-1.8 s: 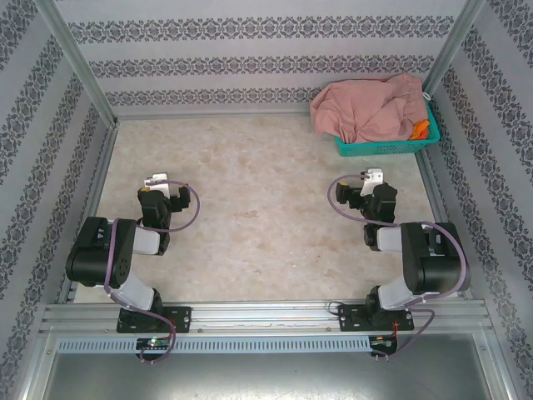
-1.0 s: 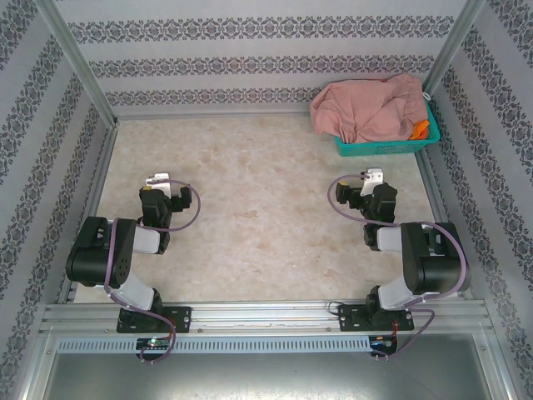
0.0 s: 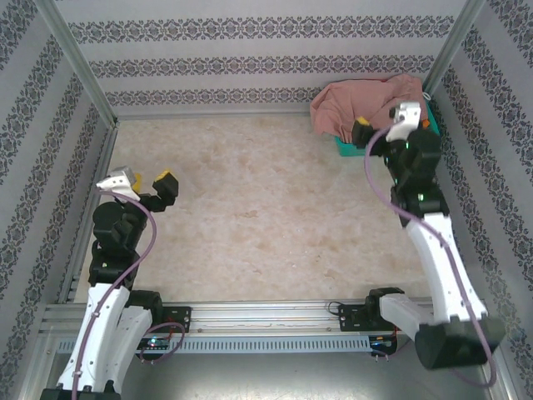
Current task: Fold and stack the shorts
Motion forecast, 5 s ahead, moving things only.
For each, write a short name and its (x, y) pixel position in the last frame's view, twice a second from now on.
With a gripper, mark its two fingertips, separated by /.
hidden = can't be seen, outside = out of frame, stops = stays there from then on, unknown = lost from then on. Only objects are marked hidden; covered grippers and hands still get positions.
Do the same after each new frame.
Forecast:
pink drawstring shorts: (369, 109) (369, 109) (369, 109) (345, 113) (321, 116) (280, 178) (243, 237) (243, 222) (243, 207) (243, 195) (243, 195)
robot's left gripper: (141, 175)/(169, 170) (178, 204)/(193, 196) (186, 210)/(199, 201) (186, 209)/(198, 200) (184, 202)/(196, 194) (168, 191)/(181, 182) (173, 221)/(186, 209) (193, 228)/(205, 216) (198, 196)/(209, 187) (165, 172)/(178, 161) (161, 244)/(173, 231)
robot's right gripper: (362, 120)/(397, 119) (337, 116)/(360, 116) (339, 116)/(342, 117) (345, 96)/(346, 96) (324, 20)/(324, 20) (255, 140)/(281, 129) (305, 204)/(331, 204) (283, 203)/(300, 206) (294, 165)/(296, 167) (296, 133)/(316, 138) (301, 177)/(325, 168)

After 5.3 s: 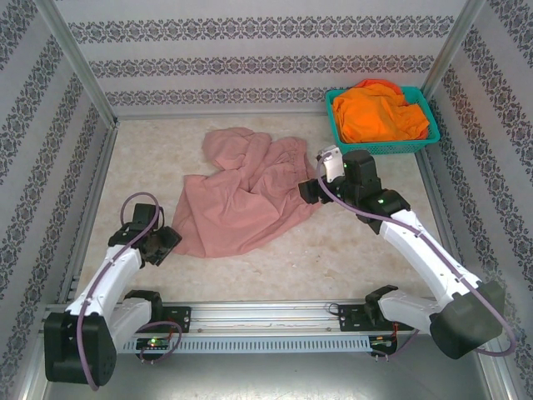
pink drawstring shorts: (243, 195) (243, 195) (243, 192) (242, 187) (242, 183) (225, 154) (194, 148) (189, 163) (237, 185) (240, 191) (240, 191)
robot's left gripper: (164, 252)/(175, 240) (172, 249)/(180, 239) (173, 229)/(173, 229) (168, 214)/(168, 214) (167, 212)/(167, 212) (110, 105)/(110, 105) (14, 38)/(14, 38) (6, 12)/(6, 12) (160, 72)/(166, 69) (152, 117)/(179, 101) (174, 227)/(197, 211)
robot's right gripper: (302, 184)/(325, 173) (301, 188)/(324, 176) (303, 202)/(321, 186) (311, 216)/(315, 194) (310, 201)/(310, 200) (306, 132)/(306, 131) (280, 127)/(281, 126) (304, 106)/(304, 106) (324, 140)/(343, 135) (310, 145)/(340, 144) (307, 194)/(332, 196)

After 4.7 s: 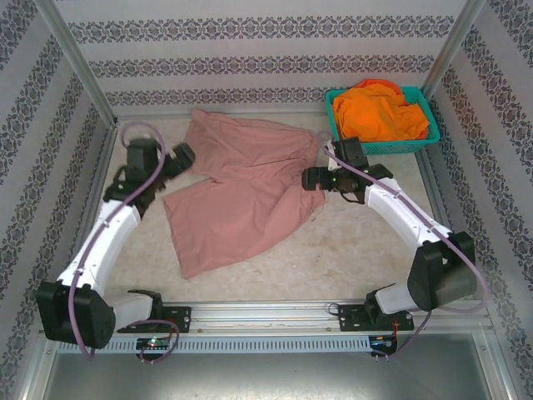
robot's left gripper: (162, 168)/(187, 151) (176, 229)/(198, 212) (173, 217)/(193, 199) (169, 210)/(188, 191) (164, 208)/(183, 189) (168, 215)/(187, 195) (173, 248)/(192, 228) (154, 245)/(172, 224) (159, 264)/(170, 249) (164, 260)/(171, 252) (167, 244)/(167, 244)
robot's right gripper: (308, 178)/(335, 179) (311, 198)/(331, 201) (310, 199)/(320, 201) (314, 203)/(314, 203) (314, 224)/(324, 226) (298, 163)/(318, 171) (293, 159)/(313, 166) (291, 156)/(313, 162) (291, 132)/(315, 134) (296, 162)/(320, 160) (300, 209)/(318, 191)

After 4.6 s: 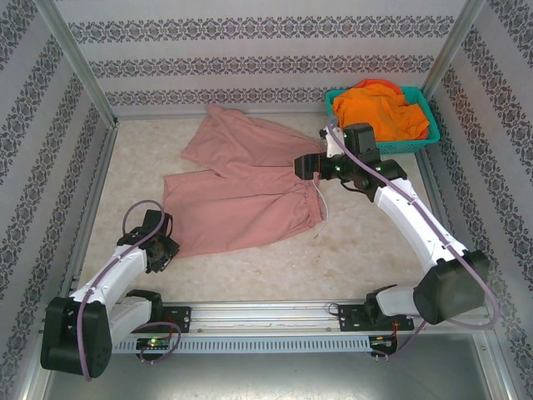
pink drawstring shorts: (241, 185) (241, 185) (241, 184) (241, 184) (241, 182) (243, 183) (238, 181) (232, 177) (241, 167) (254, 173) (254, 173)
robot's left gripper: (165, 259)/(171, 252) (167, 238)/(167, 238) (167, 234)/(167, 234) (169, 231)/(169, 231) (167, 229)/(167, 229) (151, 208)/(151, 208) (137, 178)/(137, 178) (152, 116)/(152, 116) (199, 90)/(199, 90) (199, 106)/(223, 92) (204, 135)/(225, 122)
robot's right gripper: (297, 165)/(320, 162) (304, 217)/(319, 196) (320, 232)/(322, 211) (316, 220)/(317, 211) (317, 216)/(317, 216) (314, 218)/(314, 218) (307, 217)/(307, 217) (310, 208)/(310, 207) (322, 208)/(323, 208) (339, 189)/(356, 198) (292, 173)/(311, 182)

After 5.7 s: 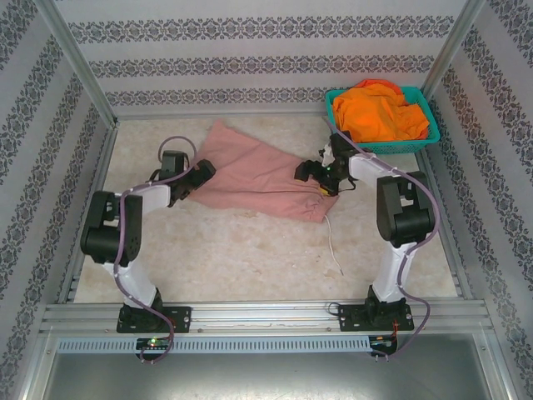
pink drawstring shorts: (258, 177) (254, 176) (249, 180) (244, 183) (241, 195) (240, 208) (240, 208) (240, 208) (236, 208) (234, 208) (248, 209)
robot's left gripper: (191, 185)/(210, 170) (170, 201)/(190, 185) (192, 157)/(210, 142) (185, 175)/(203, 159) (167, 214)/(186, 197) (209, 166)/(224, 160) (310, 183)/(313, 182) (304, 201)/(305, 201) (301, 203)/(301, 203) (300, 202)/(300, 202) (266, 181)/(283, 175)
robot's right gripper: (297, 179)/(317, 190) (285, 165)/(306, 174) (274, 189)/(296, 198) (280, 201)/(302, 211) (280, 211)/(301, 220) (318, 180)/(342, 187) (332, 182)/(353, 192) (323, 196)/(339, 206) (308, 208)/(322, 216) (305, 209)/(310, 212) (316, 208)/(317, 209)

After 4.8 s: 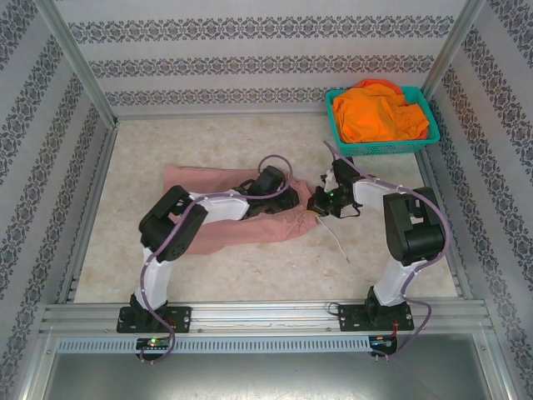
pink drawstring shorts: (232, 208) (271, 211) (315, 199) (301, 206) (293, 208) (291, 208) (292, 208) (288, 206) (282, 203) stops
robot's left gripper: (288, 201)/(295, 199) (226, 175)/(249, 167) (209, 204)/(232, 195) (210, 208)/(232, 199) (205, 206)/(226, 195) (236, 196)/(250, 186) (259, 198)/(270, 190) (272, 184)/(272, 184) (253, 186)/(255, 185) (243, 169)/(261, 162) (266, 208)/(282, 202)
robot's right gripper: (308, 209)/(309, 210) (344, 199)/(345, 199) (375, 164)/(376, 164) (319, 177)/(320, 177) (248, 197)/(269, 204) (268, 189)/(285, 203) (281, 197)/(296, 213) (289, 204)/(303, 221) (293, 207)/(307, 225) (299, 185)/(314, 203) (279, 148)/(293, 166)

